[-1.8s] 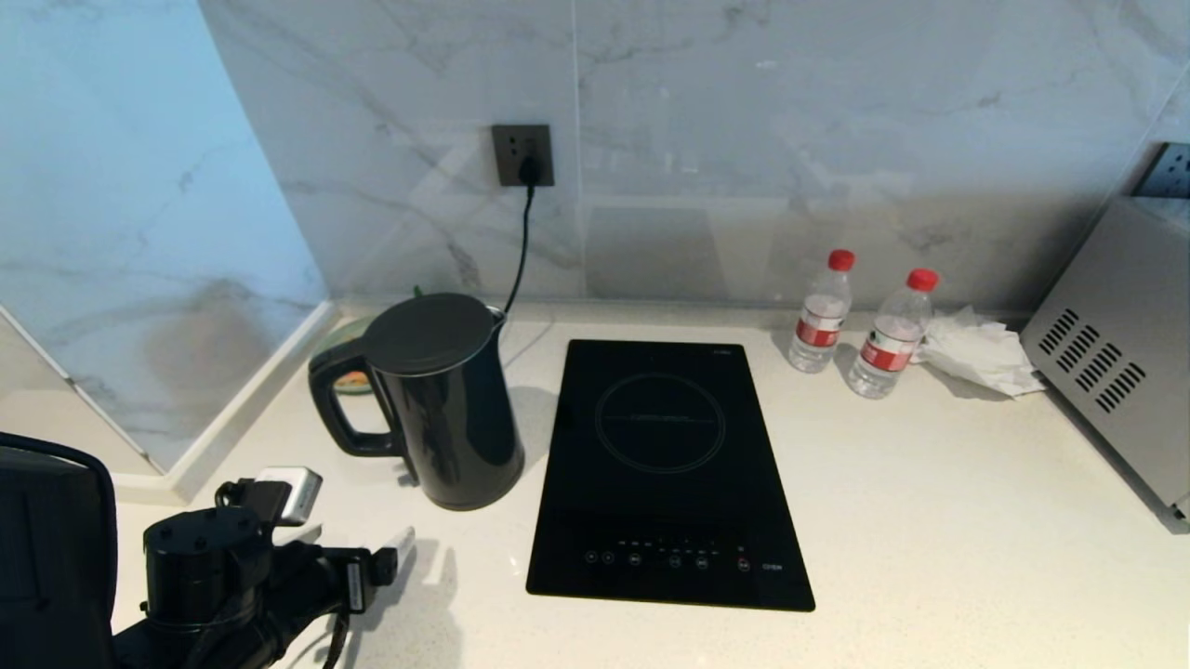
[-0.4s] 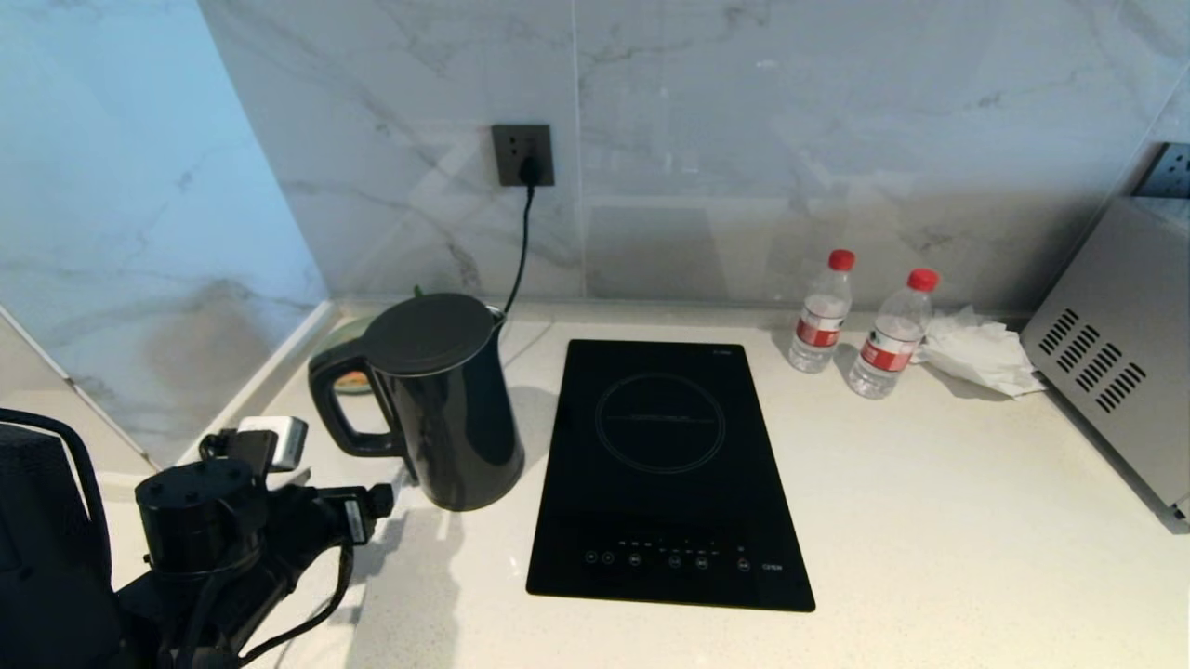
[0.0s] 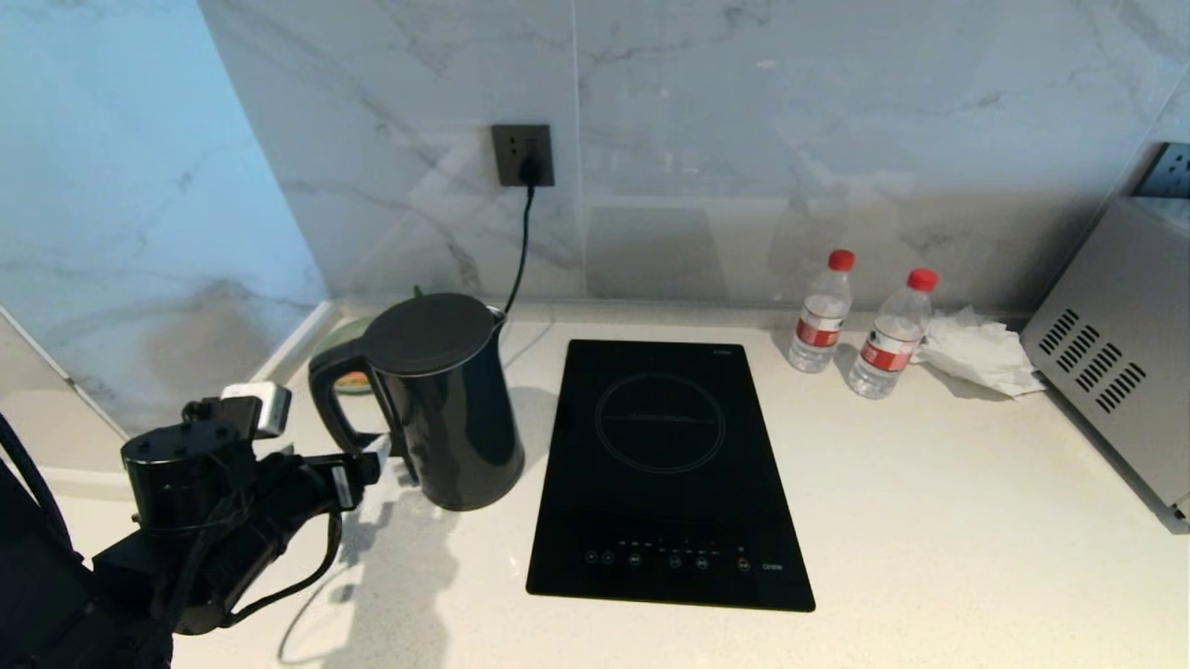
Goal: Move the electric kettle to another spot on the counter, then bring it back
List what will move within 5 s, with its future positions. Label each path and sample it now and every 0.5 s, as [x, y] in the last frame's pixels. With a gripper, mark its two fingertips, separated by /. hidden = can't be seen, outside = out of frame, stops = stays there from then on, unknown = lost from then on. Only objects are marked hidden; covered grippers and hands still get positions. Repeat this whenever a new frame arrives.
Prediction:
robot's left gripper: [295, 447]/[390, 437] [286, 434]/[380, 422] [283, 419]/[376, 407] [284, 410]/[376, 398] [281, 397]/[373, 383] [257, 396]/[352, 378] [255, 389]/[352, 371] [250, 389]/[349, 370] [236, 409]/[340, 387] [244, 413]/[349, 389] [242, 406]/[348, 381]

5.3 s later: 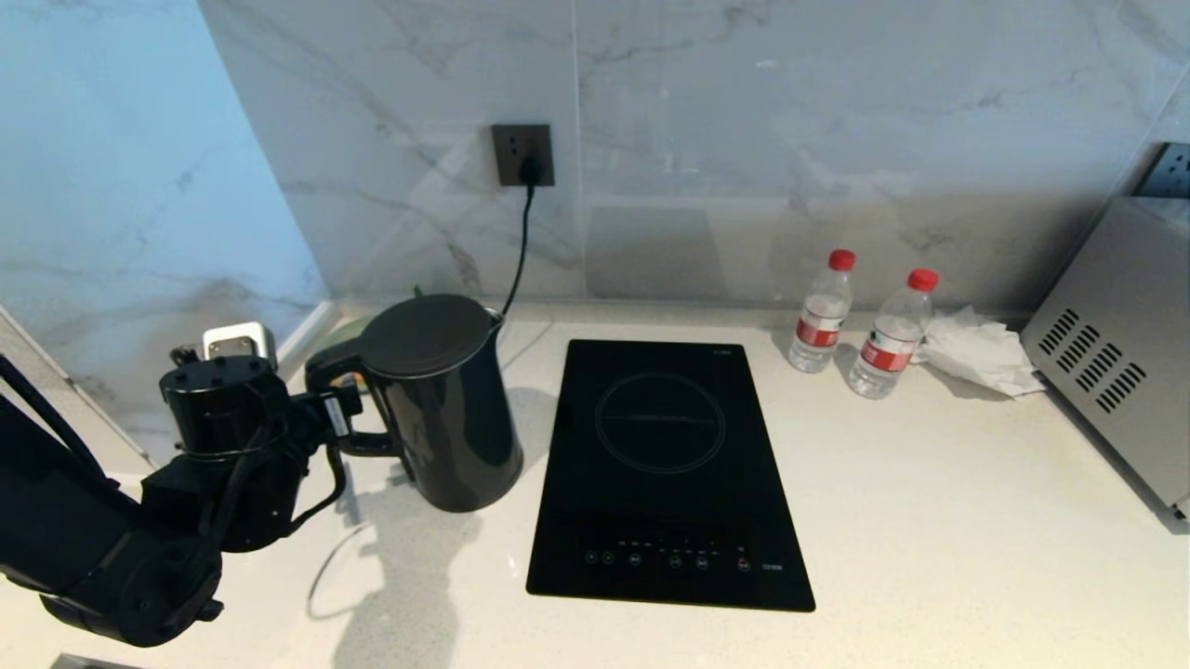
black electric kettle: [426, 401] [417, 400] [409, 399] [402, 398] [411, 395] [413, 392] [413, 384] [411, 377] [400, 369] [396, 360] [383, 359]
robot's left gripper: [247, 402]/[351, 376] [255, 396]/[357, 371] [274, 387]/[328, 374] [290, 384]/[312, 378] [301, 378]/[324, 373] [303, 363]/[326, 358] [305, 353]/[329, 347] [305, 341]/[328, 335] [291, 339]/[314, 333] [287, 329]/[311, 323] [277, 327]/[302, 320]

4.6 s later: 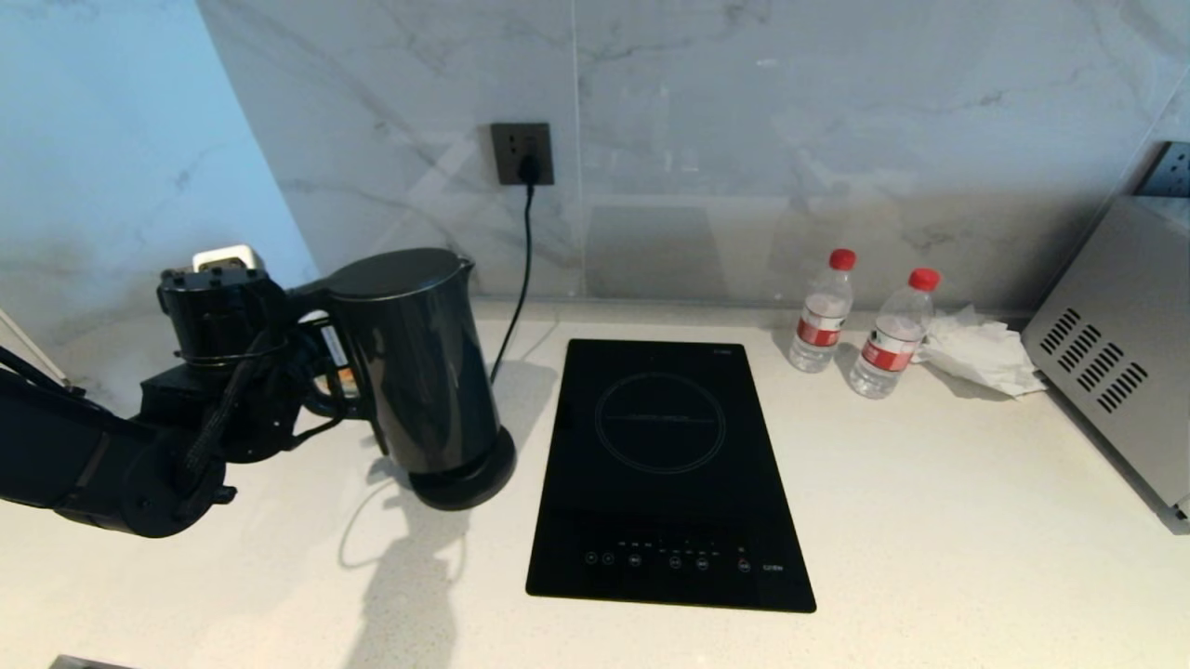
black electric kettle: [396, 359] [380, 359] [355, 364] [327, 369] [304, 373] [293, 385] [281, 396] [286, 398] [285, 408] [280, 420] [276, 420]
robot's left gripper: [286, 327]/[310, 320] [274, 328]/[298, 321] [243, 333]/[268, 326] [221, 344]/[245, 336] [193, 349]/[218, 341] [184, 362]/[208, 354] [167, 375]/[190, 366] [181, 393]/[205, 385] [181, 405]/[204, 397] [186, 417]/[208, 411] [173, 420]/[196, 413]

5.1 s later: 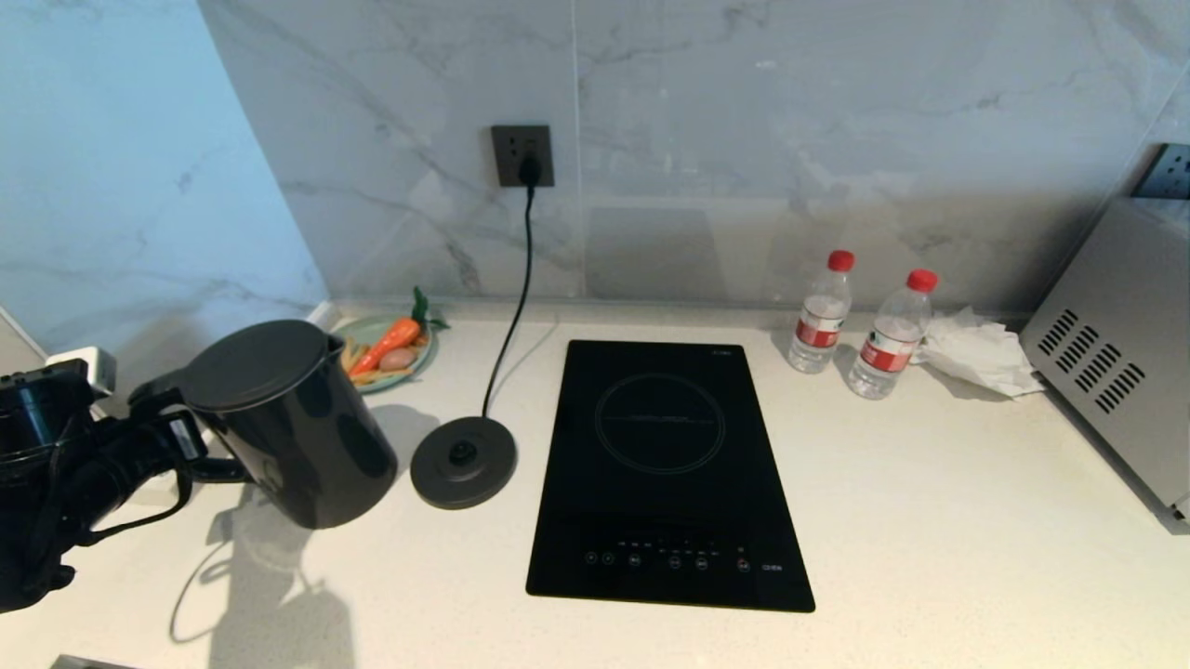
robot's left gripper: [171, 422]/[193, 416] [150, 430]/[173, 423] [149, 421]/[173, 415] [164, 449]/[187, 443] [167, 444]/[193, 436] [138, 455]/[213, 433] [105, 482]/[197, 453] [88, 505]/[187, 475] [21, 521]/[117, 490] outside outside

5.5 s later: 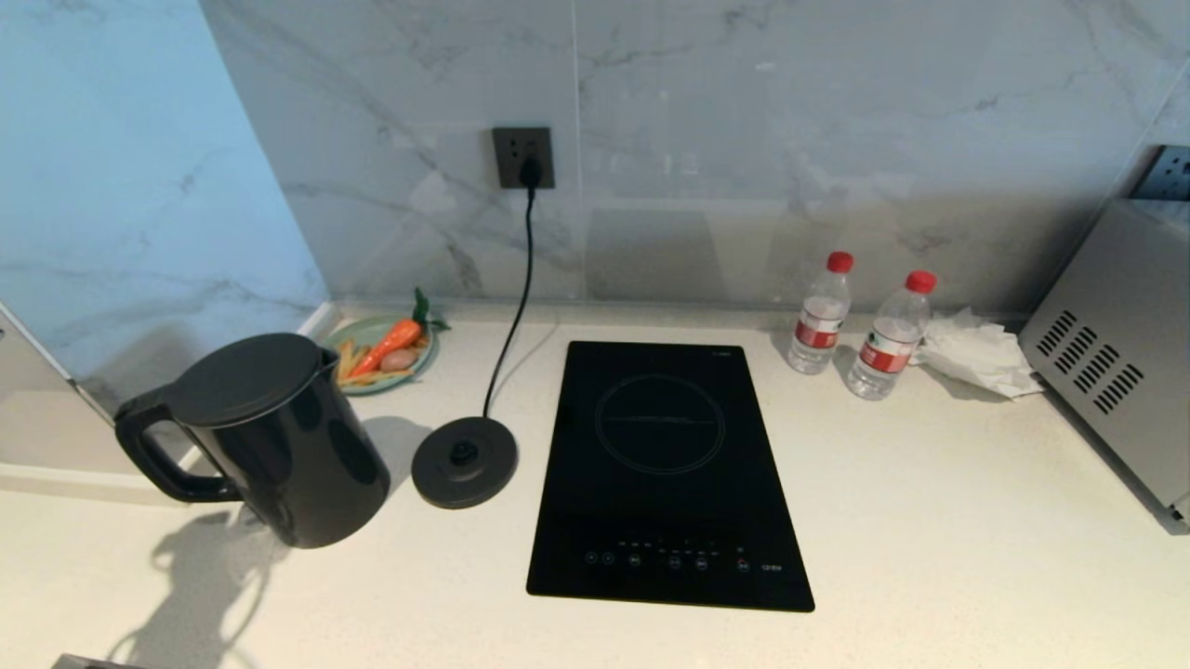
black electric kettle: [266, 439] [266, 439] [266, 439] [266, 439] [266, 439] [266, 439] [266, 439] [266, 439] [266, 439] [290, 449] [314, 464]
robot's left gripper: [0, 331]/[2, 329] [43, 306]/[45, 304] [132, 379]/[136, 378] outside outside outside outside stops

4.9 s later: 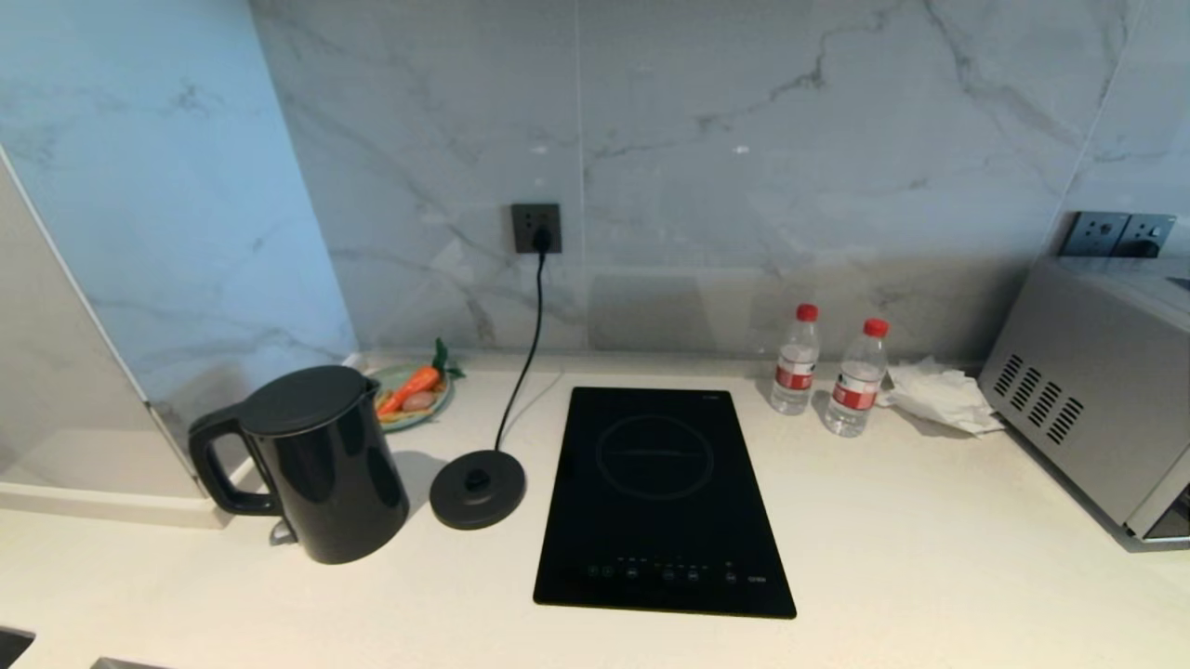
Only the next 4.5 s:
black electric kettle: [312, 463] [328, 475] [328, 475] [324, 472] [316, 461] [307, 443] [295, 414] [282, 383] [260, 331] [247, 299]

